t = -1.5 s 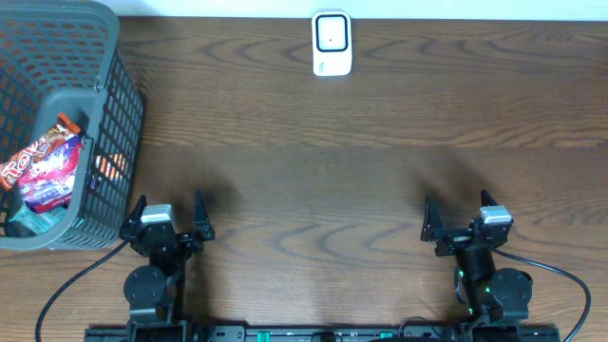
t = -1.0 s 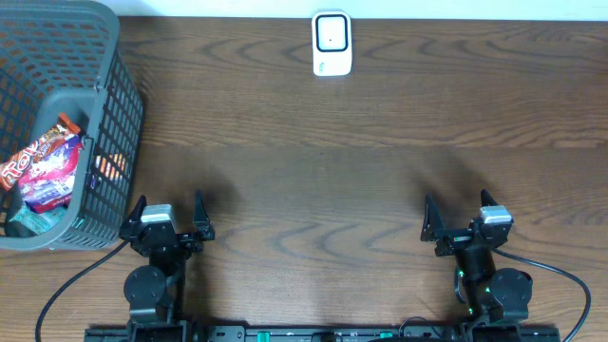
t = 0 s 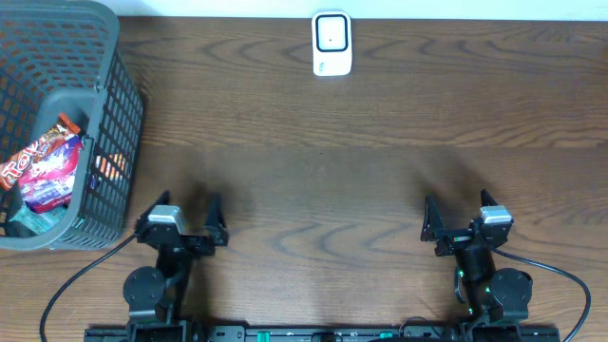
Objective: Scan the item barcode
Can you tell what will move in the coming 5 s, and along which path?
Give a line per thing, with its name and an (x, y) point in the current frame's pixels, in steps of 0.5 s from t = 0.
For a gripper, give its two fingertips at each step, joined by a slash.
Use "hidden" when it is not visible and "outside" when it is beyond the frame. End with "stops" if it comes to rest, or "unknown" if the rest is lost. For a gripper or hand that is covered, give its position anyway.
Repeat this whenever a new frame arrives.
red-orange candy bar: (37, 151) hidden hidden hidden (37, 151) (37, 151) (37, 151) (39, 151) (41, 151) (41, 151) (54, 143)
left gripper: (166, 191)/(217, 194) (175, 160)/(207, 177) (184, 128)/(198, 160) (193, 97)/(188, 143) (34, 46)/(61, 74) (27, 102)/(49, 116) (60, 133)/(63, 160) (65, 140)/(64, 175) (55, 135)/(51, 166) (32, 128)/(30, 166) (39, 129)/(38, 162)

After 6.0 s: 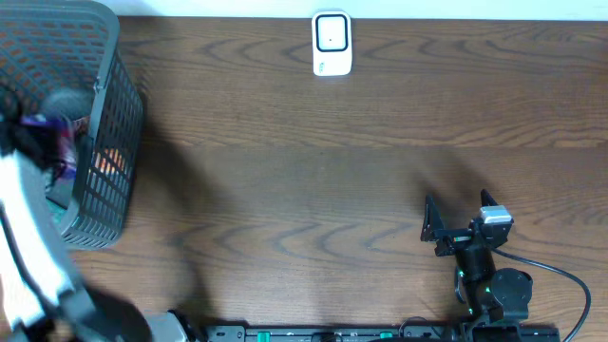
pink and purple pack: (49, 147) (127, 60) (288, 80) (332, 110) (343, 137) (347, 147) stops
small orange packet: (109, 161) (109, 161) (109, 161) (109, 161) (109, 161) (109, 161) (110, 161) (113, 160) (81, 141) (151, 107) (282, 99)
left gripper: (52, 131)/(52, 154) (127, 71)/(134, 95) (276, 86)/(278, 106) (226, 71)/(232, 96) (122, 44)/(134, 75) (24, 81)/(39, 97) (62, 111)/(70, 134) (93, 134)/(97, 159) (73, 128)/(74, 147) (150, 97)/(147, 117) (282, 89)/(278, 109)

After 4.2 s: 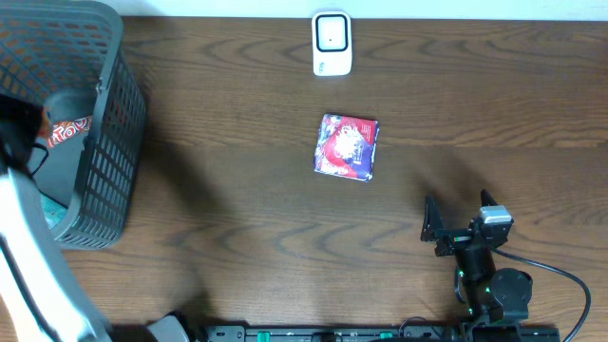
pink and purple pack: (347, 147) (347, 147) (355, 148) (364, 149) (372, 149) stops
small orange packet: (40, 122) (249, 94) (289, 109) (304, 131) (317, 151) (313, 148) (309, 145) stops
red-orange candy bar: (84, 125) (84, 125) (84, 125) (84, 125) (84, 125) (84, 125) (84, 125) hidden hidden hidden (54, 122)
left gripper: (38, 112)/(36, 131) (247, 84)/(244, 104) (289, 99)/(286, 118) (305, 119)/(302, 139) (311, 137)/(309, 156) (180, 107)/(184, 127) (48, 78)/(59, 99) (48, 90)/(57, 112) (69, 108)/(74, 132) (67, 116)/(68, 137) (53, 113)/(51, 129)

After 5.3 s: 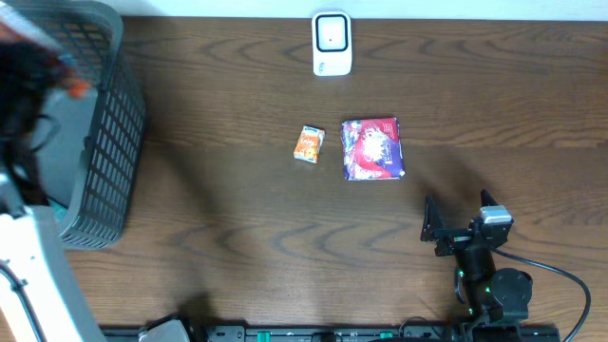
red-orange candy bar: (38, 59) (254, 97) (321, 143) (333, 156) stops
teal packet: (38, 214) (38, 214) (38, 214) (38, 214) (38, 214) (38, 214) (38, 214) (40, 210) (44, 186) (65, 86) (254, 82)
left gripper: (49, 59)/(51, 74) (260, 90)/(258, 107) (325, 126)/(323, 140) (304, 103)/(302, 126) (130, 47)/(136, 72) (49, 139)/(36, 171) (62, 174)/(45, 205) (62, 179)/(47, 204) (58, 167)/(49, 184) (68, 90)/(74, 106) (255, 89)/(251, 106)

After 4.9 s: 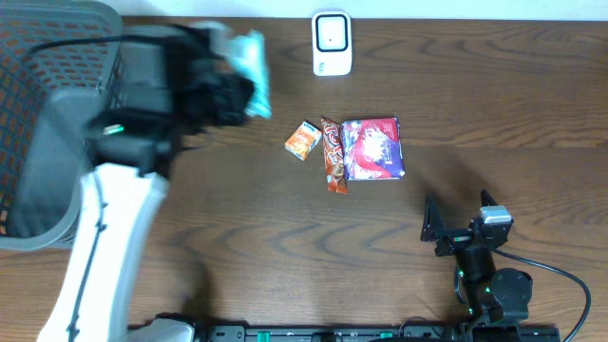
pink and purple pack: (372, 149) (372, 149) (372, 149) (372, 149) (372, 149) (372, 149) (372, 149) (372, 150) (372, 150) (425, 106) (472, 125)
teal packet: (249, 74) (279, 128) (272, 155) stops
left gripper: (249, 84)/(245, 101) (292, 121)/(289, 140) (294, 119)/(294, 149) (237, 80)/(248, 120) stops
right gripper: (428, 196)/(484, 190) (428, 196)/(484, 190) (428, 196)/(484, 190) (424, 198)/(475, 190) (415, 204)/(446, 189) (437, 171)/(462, 160) (422, 119)/(415, 96) (403, 137)/(402, 120) (384, 155)/(389, 144) (429, 114)/(430, 97) (452, 135)/(460, 123)

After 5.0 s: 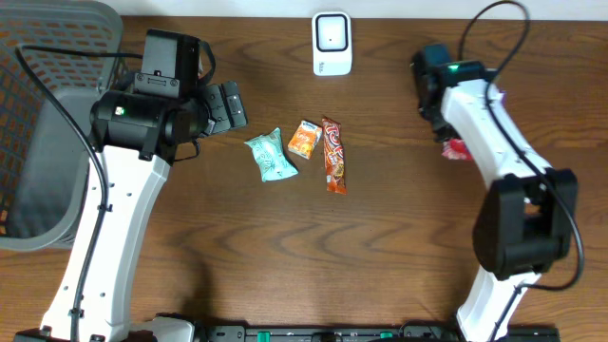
pink and purple pack: (472, 125) (414, 136) (385, 143) (386, 141) (389, 145) (390, 144) (394, 142) (402, 139) (426, 134) (401, 138) (378, 143)
right gripper: (452, 135)/(460, 123) (393, 139)/(404, 128) (372, 129)/(384, 113) (401, 114)/(403, 85) (388, 137)/(388, 112) (414, 99)/(421, 68) (412, 118)/(418, 99) (411, 135)/(417, 124) (412, 140)/(419, 128) (371, 144)/(383, 127) (375, 119)/(382, 92)

